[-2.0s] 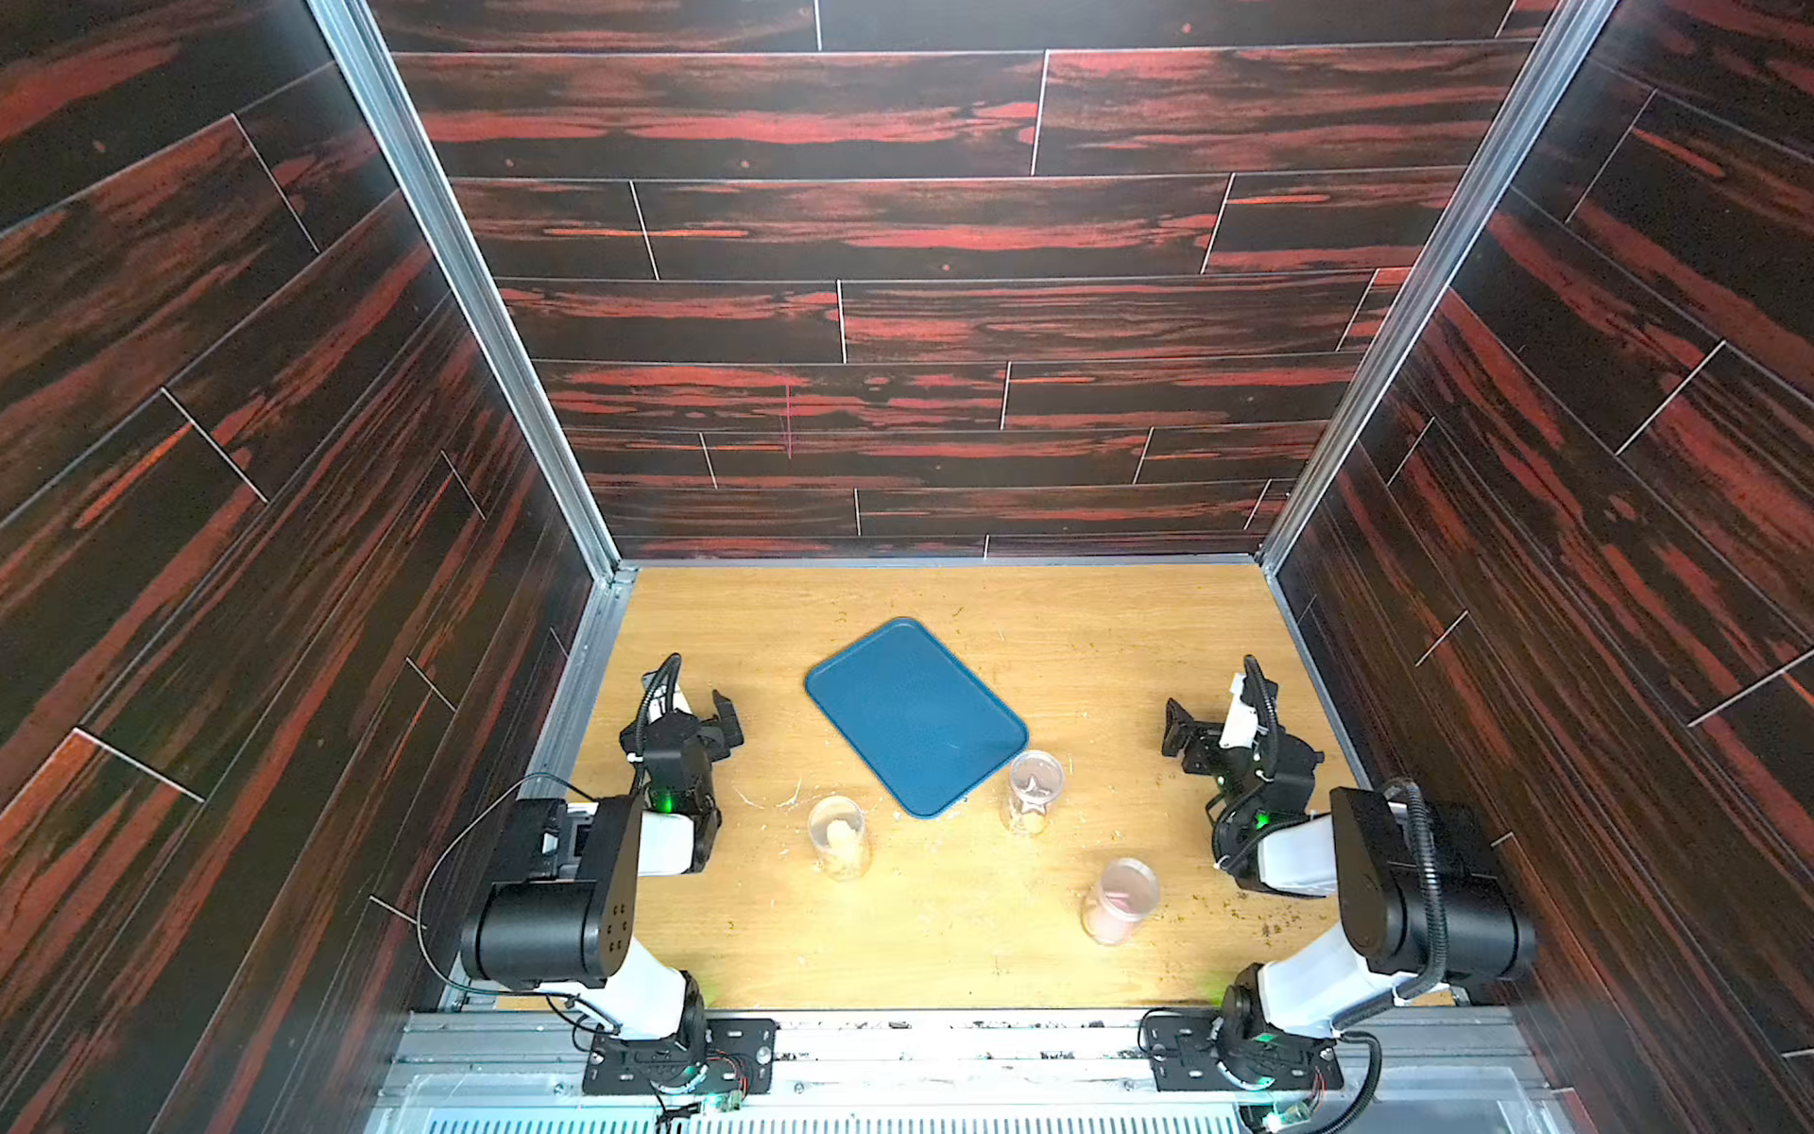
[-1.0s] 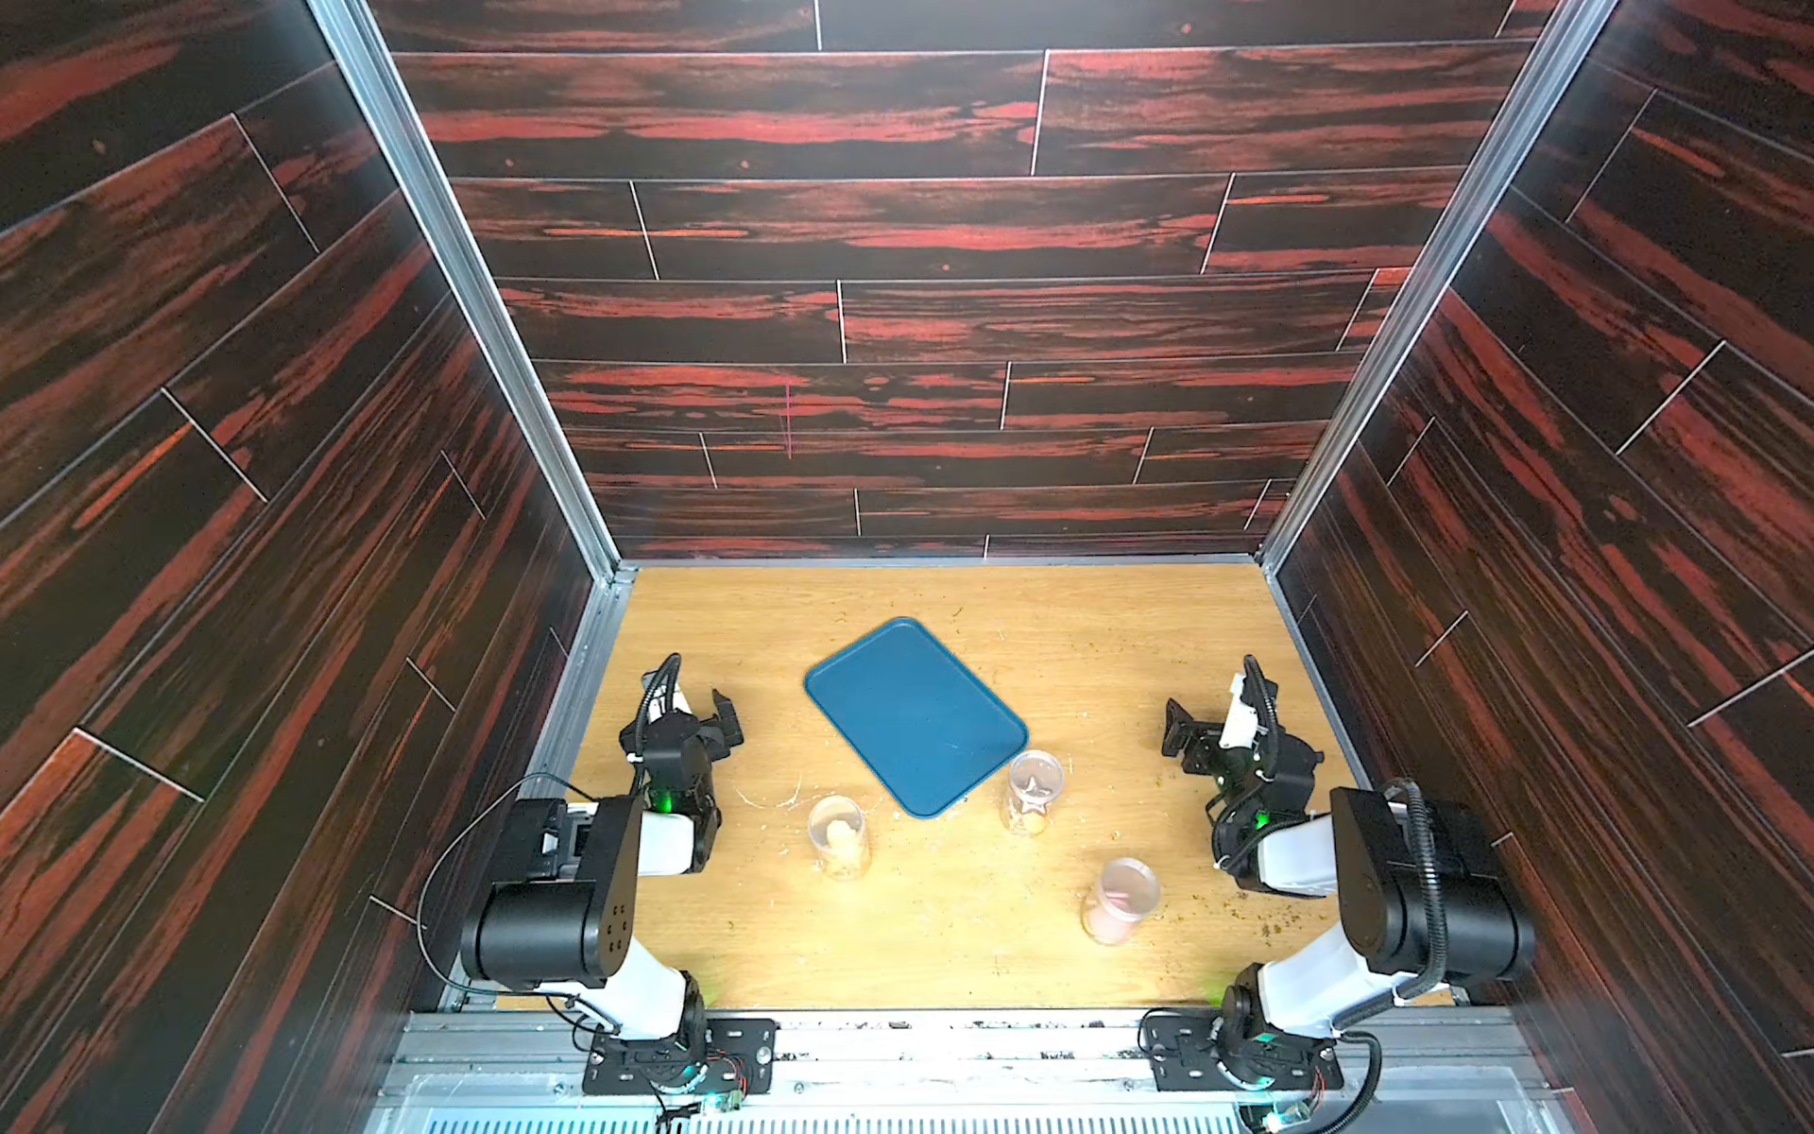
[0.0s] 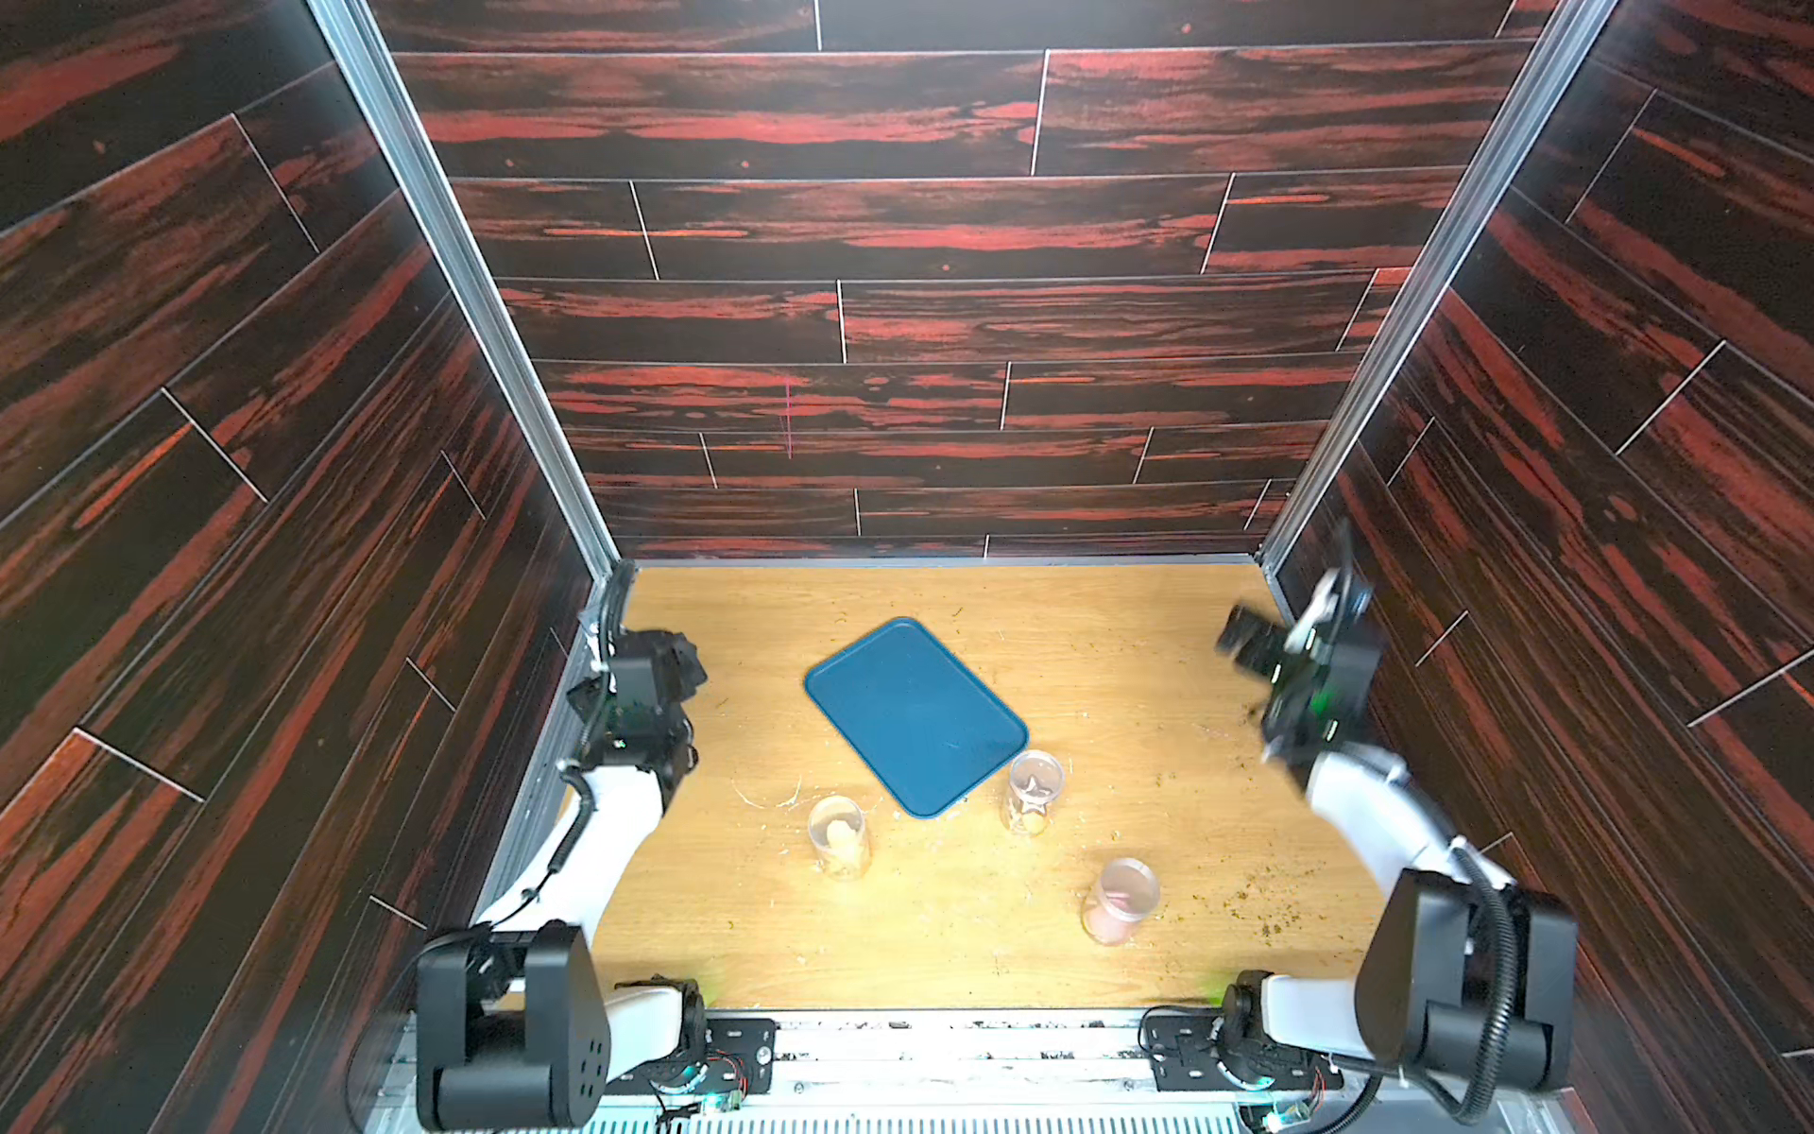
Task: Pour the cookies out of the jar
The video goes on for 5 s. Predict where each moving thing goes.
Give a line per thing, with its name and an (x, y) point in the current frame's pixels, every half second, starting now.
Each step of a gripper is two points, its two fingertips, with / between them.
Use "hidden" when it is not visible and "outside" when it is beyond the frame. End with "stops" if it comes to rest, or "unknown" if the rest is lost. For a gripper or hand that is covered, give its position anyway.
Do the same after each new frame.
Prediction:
robot's left gripper: (591, 682)/(663, 644) (606, 683)/(681, 644) (677, 712)/(748, 684) (720, 743)/(785, 718) (775, 767)/(838, 747) (777, 769)/(843, 748) (771, 767)/(836, 745) (770, 770)/(835, 745) stops
robot's right gripper: (1250, 603)/(1312, 638) (1163, 587)/(1216, 621) (1052, 635)/(1113, 653) (1030, 729)/(1099, 736) (1018, 762)/(1087, 762) (1013, 766)/(1083, 763) (1005, 770)/(1072, 765) (1005, 775)/(1065, 770) (1005, 785)/(1058, 778) stops

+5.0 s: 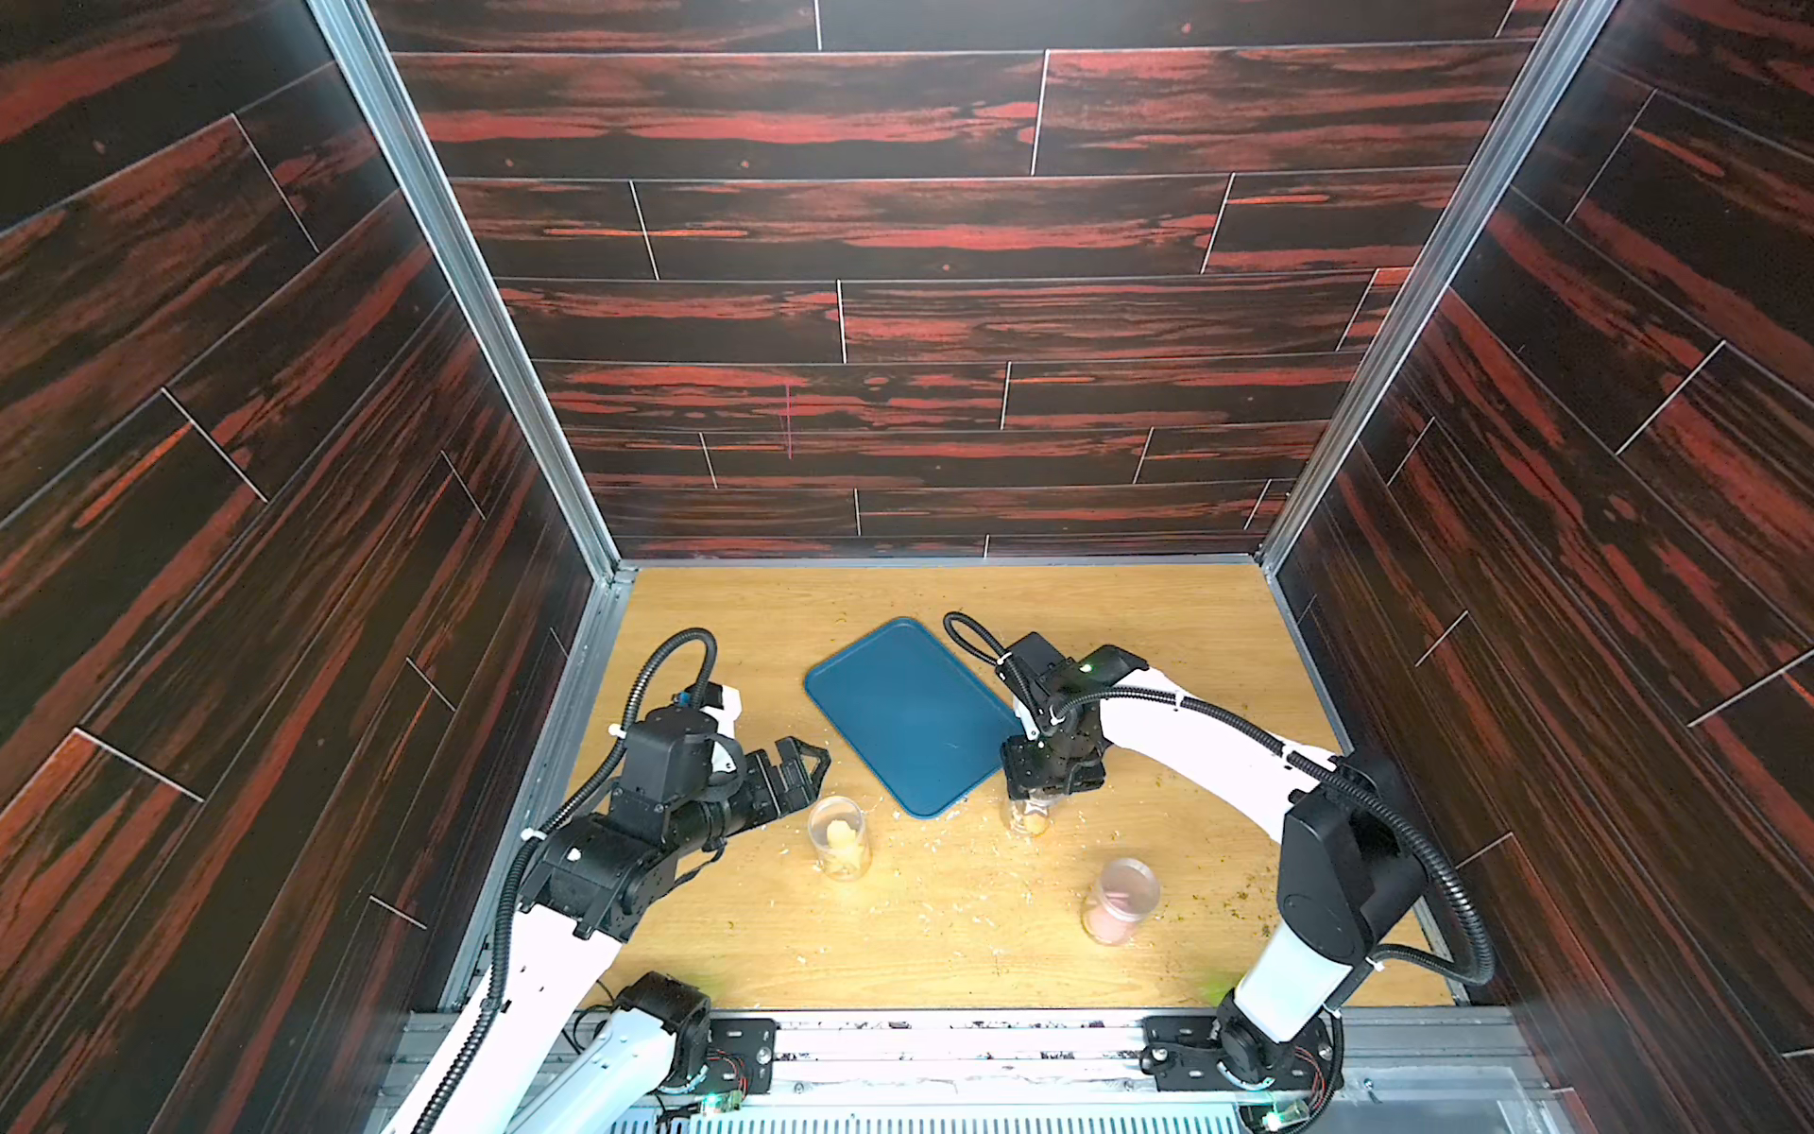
clear plastic cookie jar: (1032, 797) (1032, 794) (992, 742) (967, 730) (947, 729) (935, 729) stops
clear round jar lid: (1035, 777) (1037, 774) (1011, 724) (994, 713) (979, 712) (969, 712) stops
white-iced star cookie: (1032, 794) (1035, 794) (994, 742) (970, 730) (950, 729) (938, 729) (937, 729) (935, 729) stops
round orange cookie: (1029, 814) (1029, 811) (984, 756) (959, 744) (939, 741) (927, 740) (924, 741) (924, 743) stops
tan flower-shaped cookie: (1026, 819) (1026, 816) (976, 760) (948, 747) (924, 744) (910, 743) (910, 744) (910, 746) (907, 746) stops
dark brown cookie: (1029, 805) (1029, 802) (979, 746) (952, 733) (931, 732) (918, 731) (918, 731) (918, 732) (916, 734) stops
robot's left gripper: (764, 784)/(827, 758) (774, 768)/(837, 753) (818, 727)/(878, 756) (876, 711)/(924, 772) (902, 695)/(943, 763) (909, 705)/(939, 762) (908, 715)/(933, 768) (906, 717)/(931, 768) (903, 718)/(927, 768) stops
robot's right gripper: (1014, 788)/(1059, 782) (1014, 782)/(1059, 779) (993, 728)/(1032, 735) (972, 696)/(1005, 707) (952, 710)/(982, 720) stops

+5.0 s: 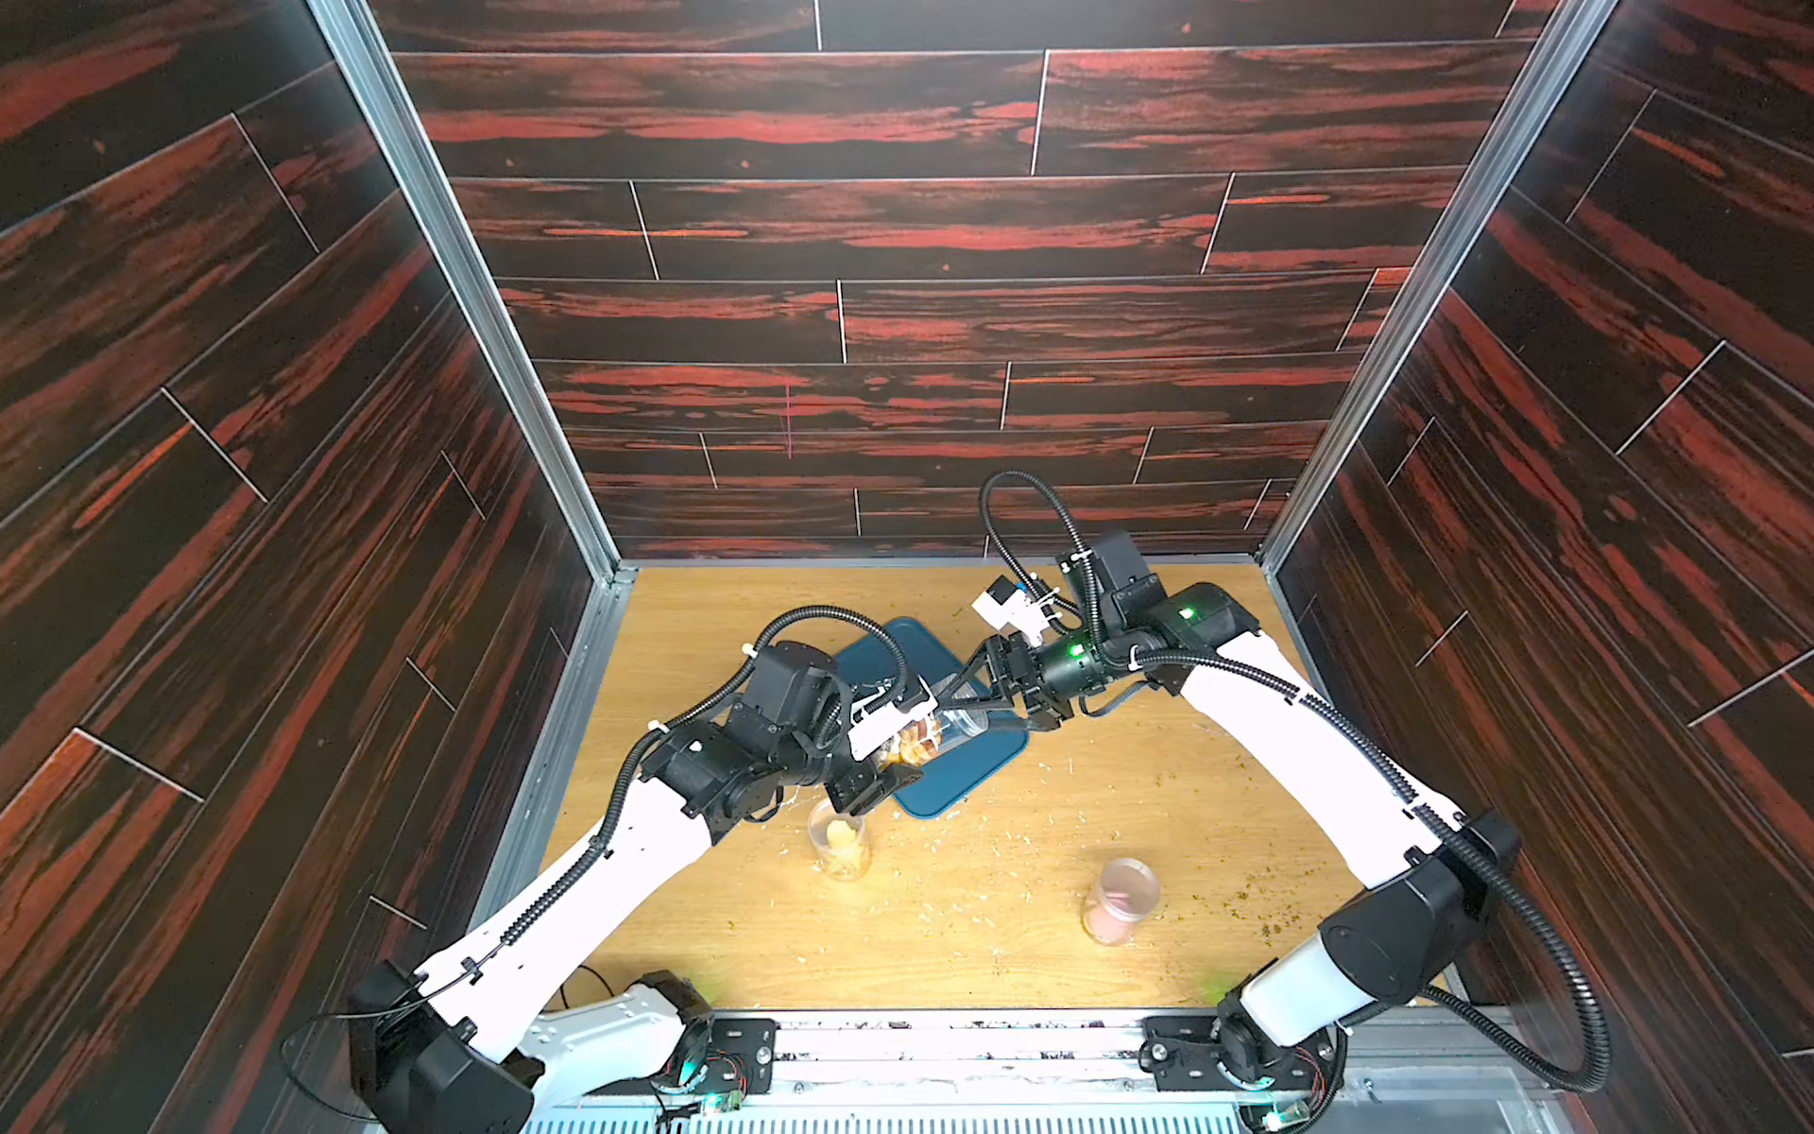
clear round jar lid: (961, 717) (956, 720) (952, 723) (951, 724) (950, 726) (948, 731) (949, 737) (958, 737) (989, 720) (1043, 706) (1077, 742)
robot's right gripper: (944, 703)/(975, 718) (942, 702)/(969, 717) (941, 707)/(968, 724) (938, 708)/(964, 726) (935, 712)/(958, 727) (933, 728)/(952, 737) (939, 744)/(952, 737) (961, 764)/(969, 723) (978, 736)/(993, 696) (1031, 714)/(1063, 698) (1062, 748)/(1100, 747)

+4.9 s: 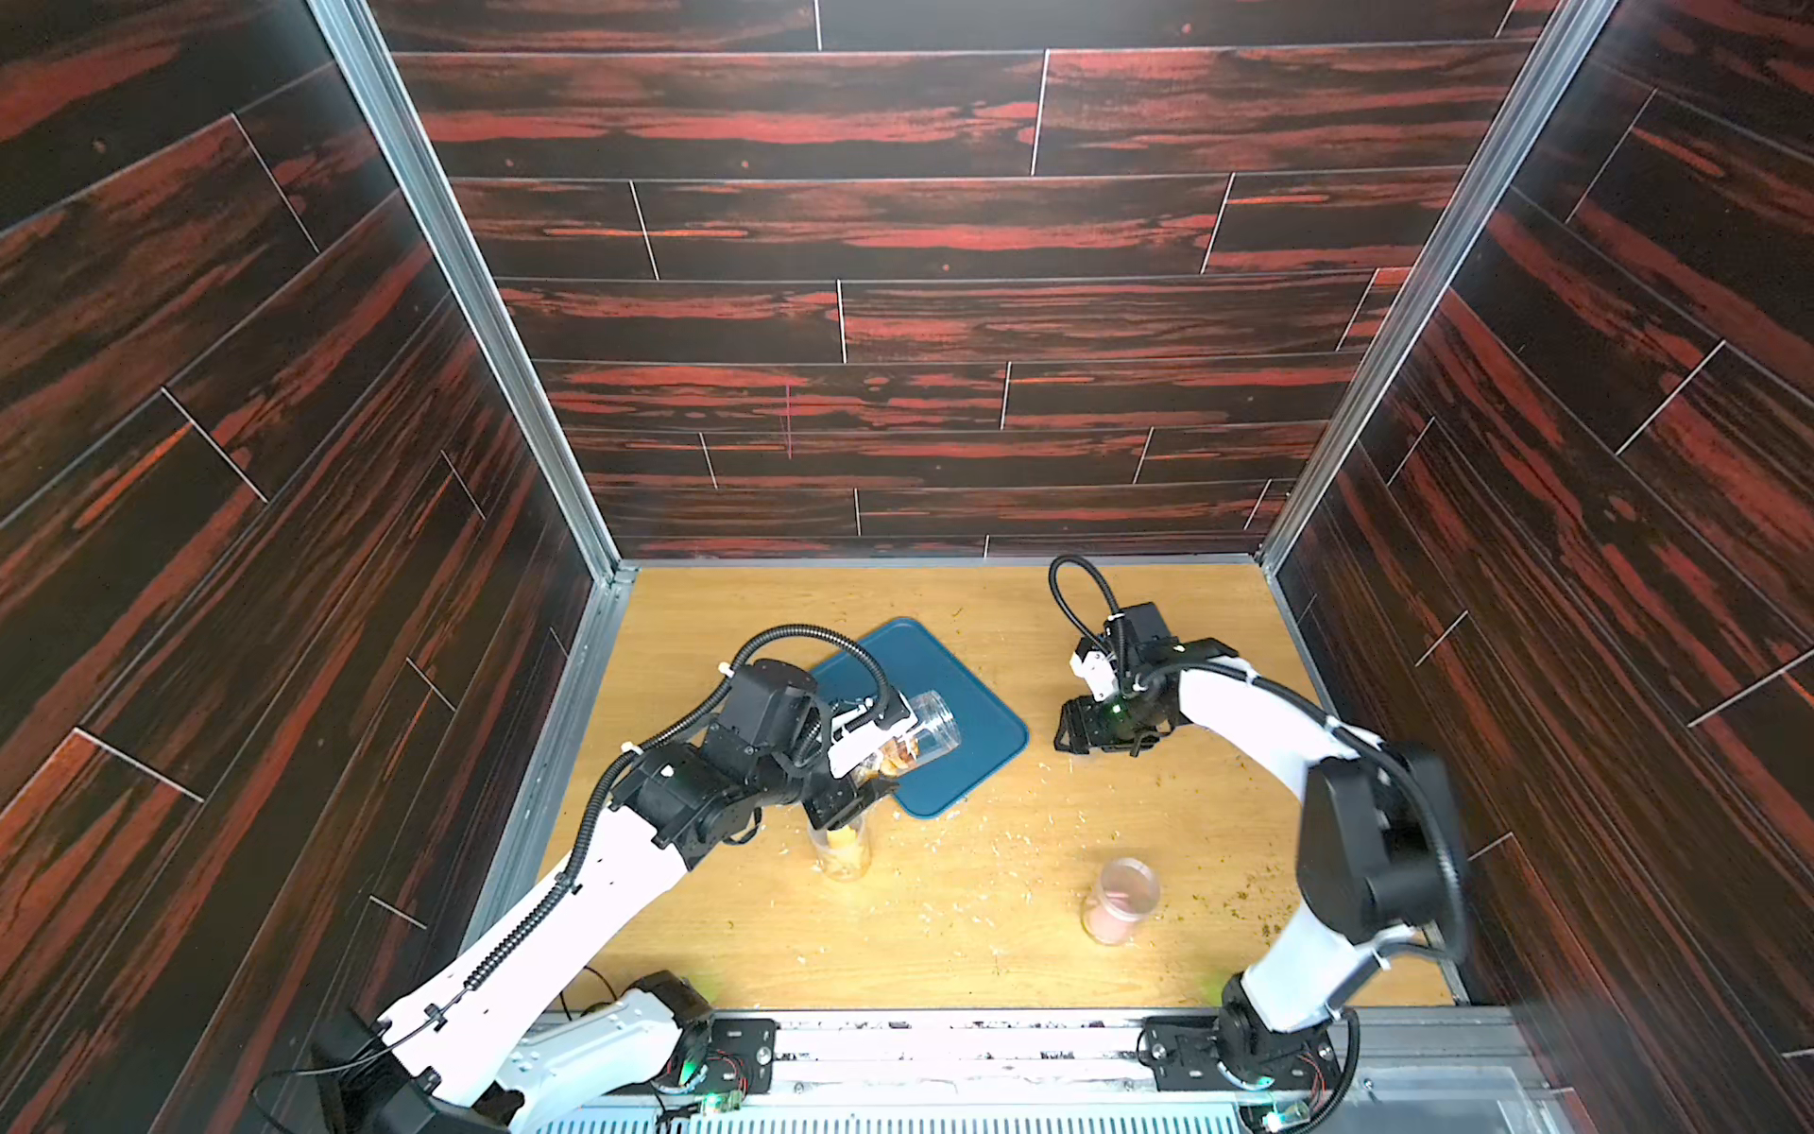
clear plastic cookie jar: (910, 740) (910, 740) (910, 737) (908, 735) (904, 733) (897, 736) (868, 721) (841, 710) (841, 712) stops
white-iced star cookie: (910, 740) (910, 740) (910, 737) (907, 737) (901, 735) (894, 739) (866, 726) (838, 714) (840, 715) (849, 717) (858, 717)
round orange cookie: (896, 757) (896, 757) (896, 754) (894, 752) (890, 750) (883, 753) (859, 738) (833, 725) (833, 725) (841, 726) (849, 726)
tan flower-shaped cookie: (884, 763) (884, 763) (884, 760) (883, 758) (880, 755) (874, 759) (850, 744) (824, 731) (826, 729) (837, 729) (845, 727)
dark brown cookie: (890, 748) (890, 748) (890, 746) (888, 744) (884, 743) (877, 747) (853, 733) (829, 720) (835, 719) (848, 722) (859, 723)
robot's left gripper: (870, 737)/(895, 786) (869, 737)/(895, 786) (868, 737)/(895, 785) (868, 737)/(895, 784) (861, 732)/(890, 780) (856, 735)/(885, 782) (824, 720)/(856, 763) (796, 712)/(829, 748) (804, 723)/(832, 758) stops
robot's right gripper: (1061, 741)/(1099, 739) (1064, 764)/(1103, 765) (1062, 765)/(1105, 766) (1054, 761)/(1109, 764) (1063, 677)/(1116, 684) (1036, 682)/(1066, 672) (1009, 717)/(1041, 708) stops

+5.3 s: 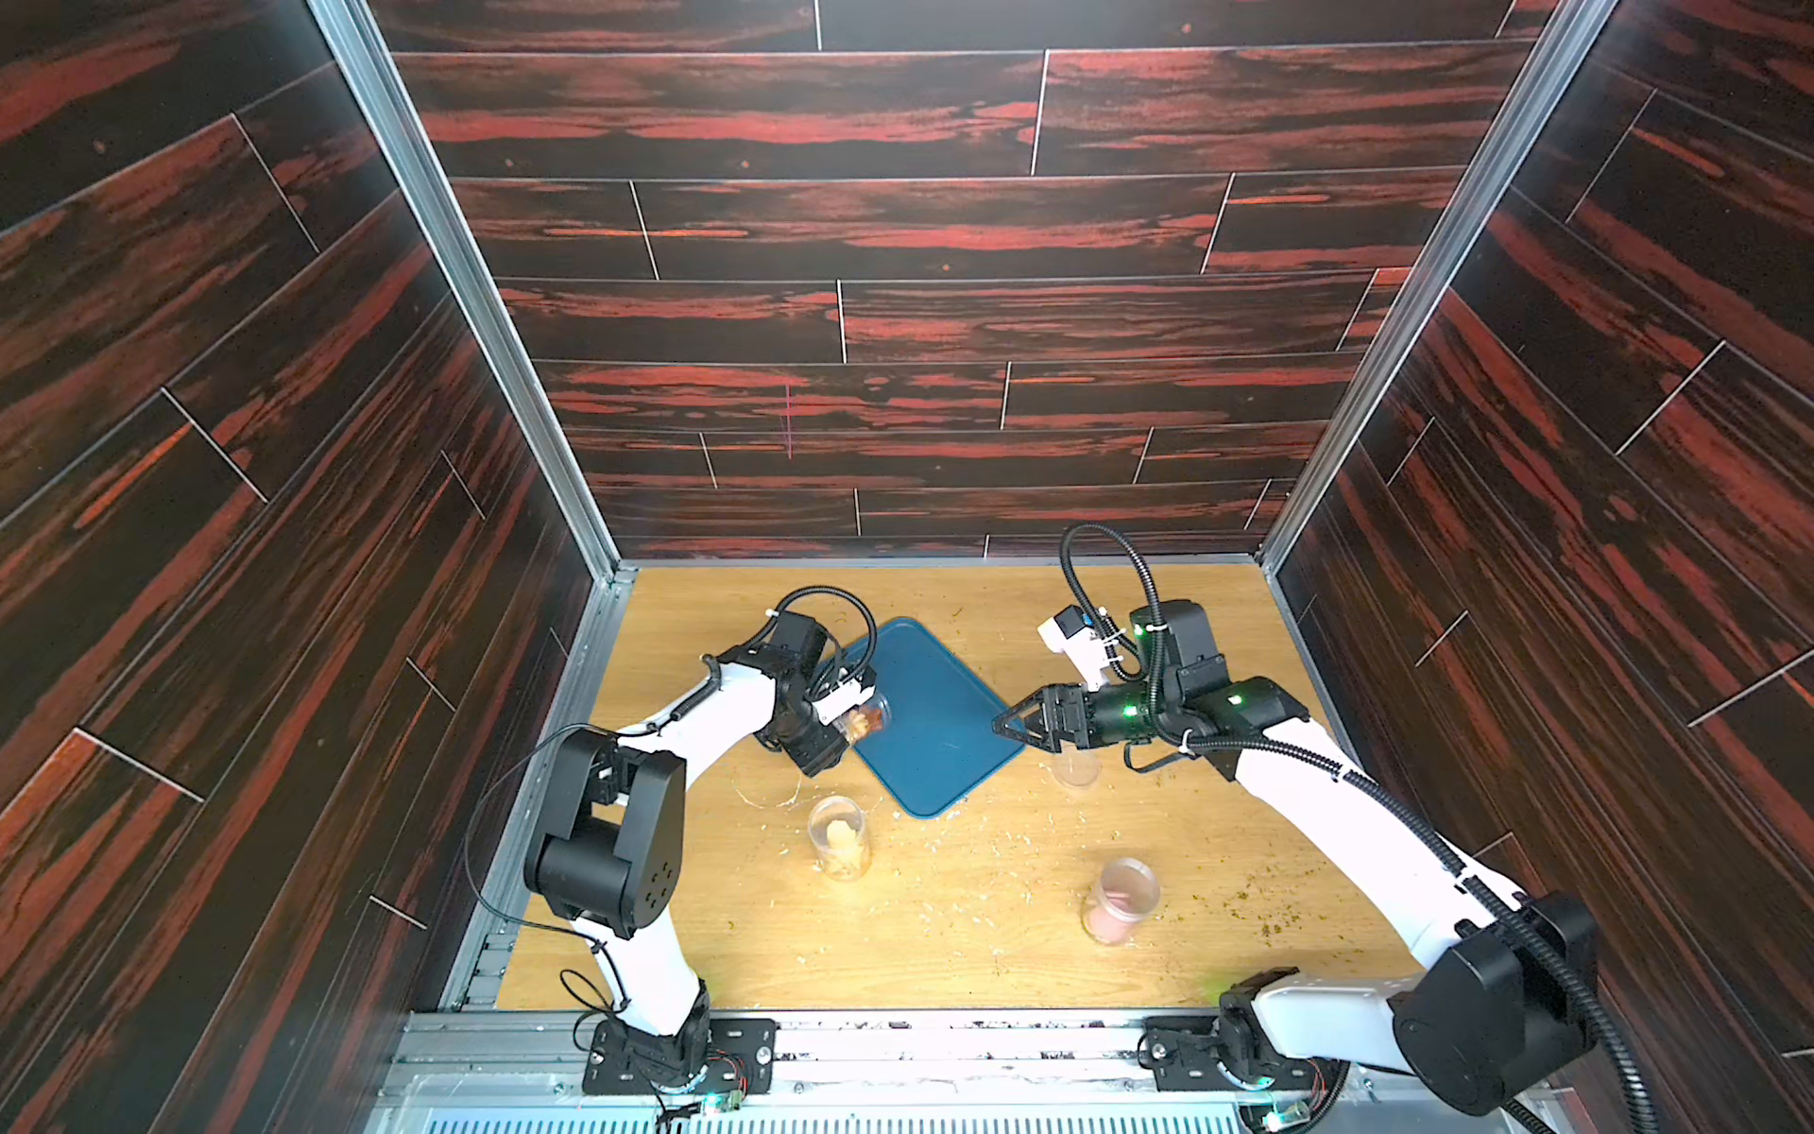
clear plastic cookie jar: (856, 717) (866, 717) (876, 717) (879, 714) (884, 711) (895, 709) stops
white-iced star cookie: (862, 717) (872, 719) (882, 722) (884, 721) hidden hidden hidden hidden hidden (919, 739) (932, 748)
round orange cookie: (853, 726) (865, 727) (876, 729) (879, 726) hidden hidden hidden hidden hidden hidden (913, 722)
robot's left gripper: (809, 732)/(835, 764) (810, 734)/(834, 766) (821, 721)/(842, 758) (817, 719)/(834, 760) (819, 699)/(830, 742) (830, 697)/(835, 741) (831, 695)/(835, 740) (844, 696)/(852, 740) (842, 702)/(849, 747) stops

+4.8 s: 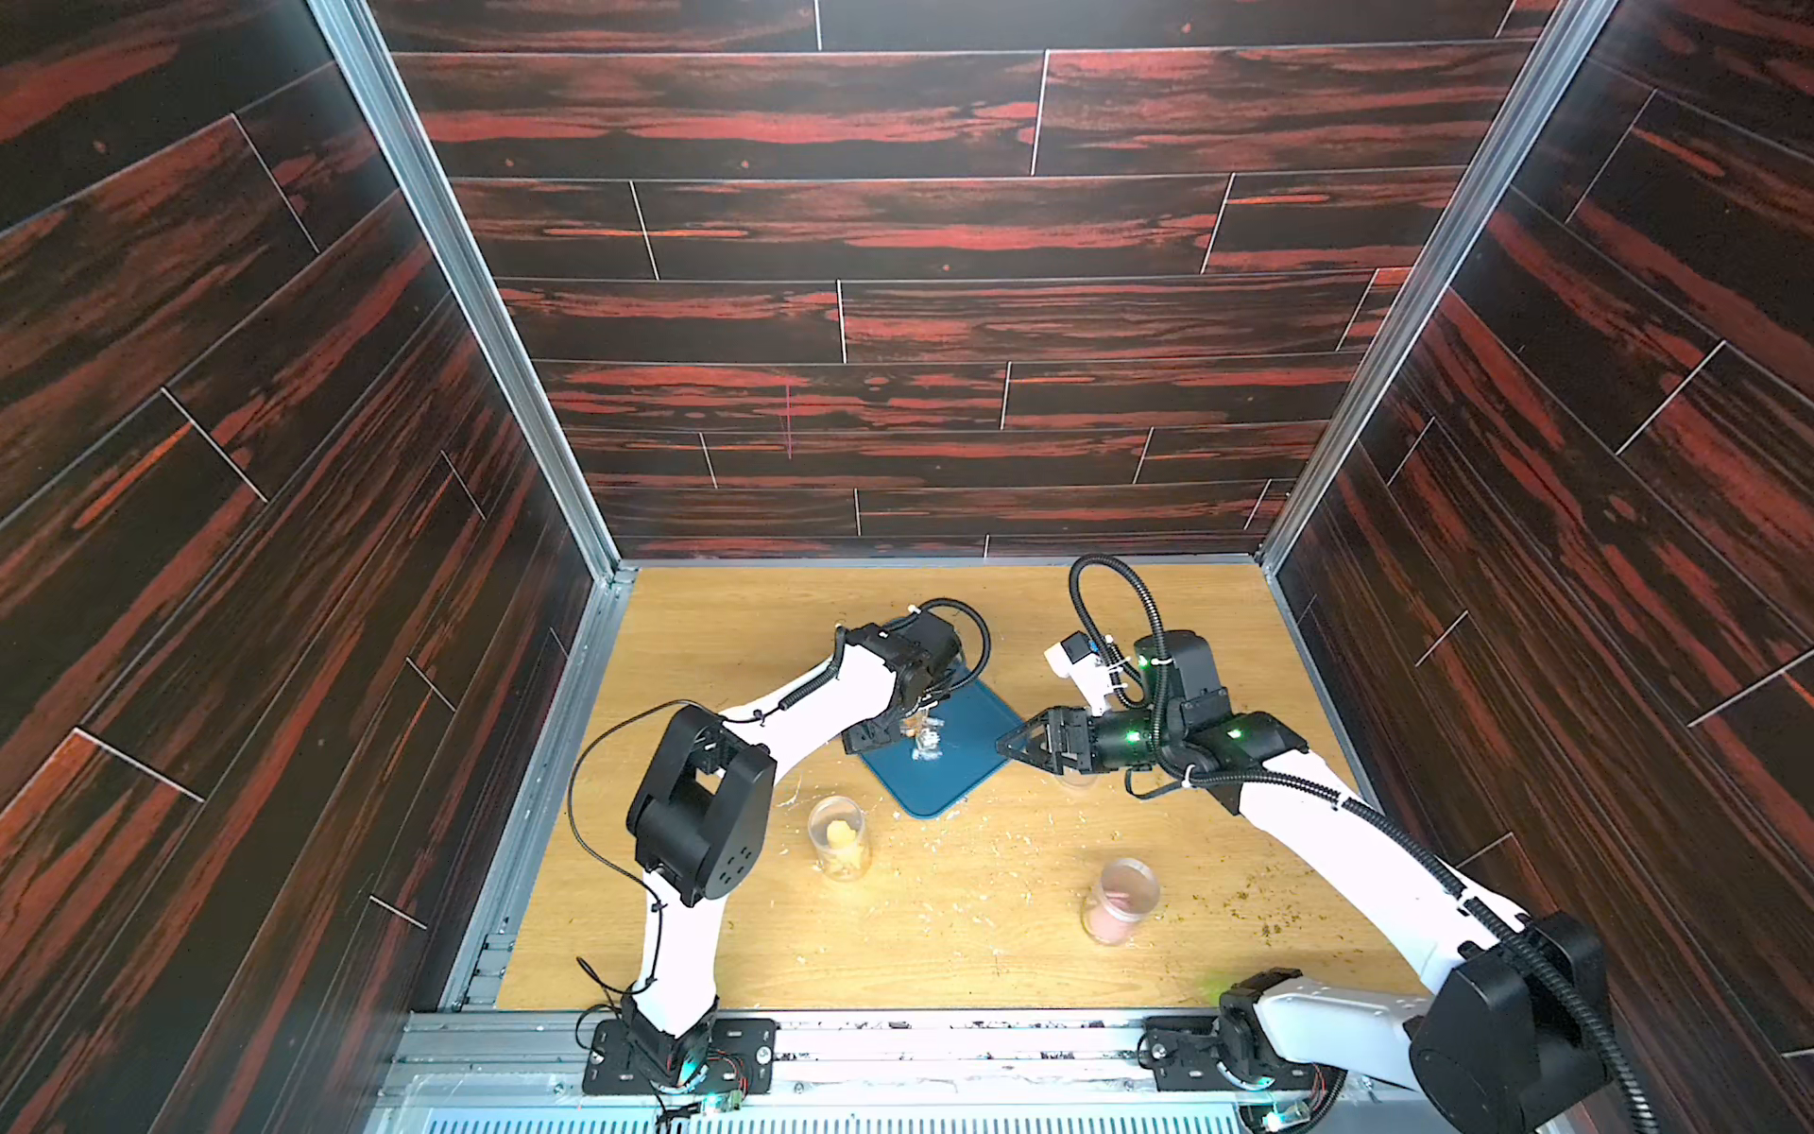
round orange cookie: (913, 723) (913, 720) (915, 720) (914, 719) (914, 719) (917, 722) (935, 725) (962, 729) (978, 731) stops

